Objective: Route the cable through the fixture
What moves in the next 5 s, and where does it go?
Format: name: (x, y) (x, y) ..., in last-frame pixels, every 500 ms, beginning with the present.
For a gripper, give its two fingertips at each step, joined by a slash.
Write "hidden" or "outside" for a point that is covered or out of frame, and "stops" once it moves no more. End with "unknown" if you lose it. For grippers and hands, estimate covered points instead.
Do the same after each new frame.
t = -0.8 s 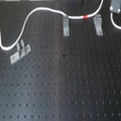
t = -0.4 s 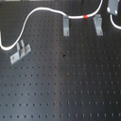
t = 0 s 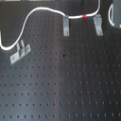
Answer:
white cable with red band: (62, 14) (62, 14) (62, 14) (62, 15) (62, 14) (62, 14) (62, 13) (62, 12) (62, 11) (62, 10) (61, 10)
robot gripper: outside outside outside (95, 18)/(98, 17) (94, 18)/(97, 18) (93, 19)/(95, 19) (91, 20)/(93, 19) (89, 20)/(92, 19) (90, 20)/(93, 19) (91, 19)/(94, 19) (87, 20)/(90, 20)

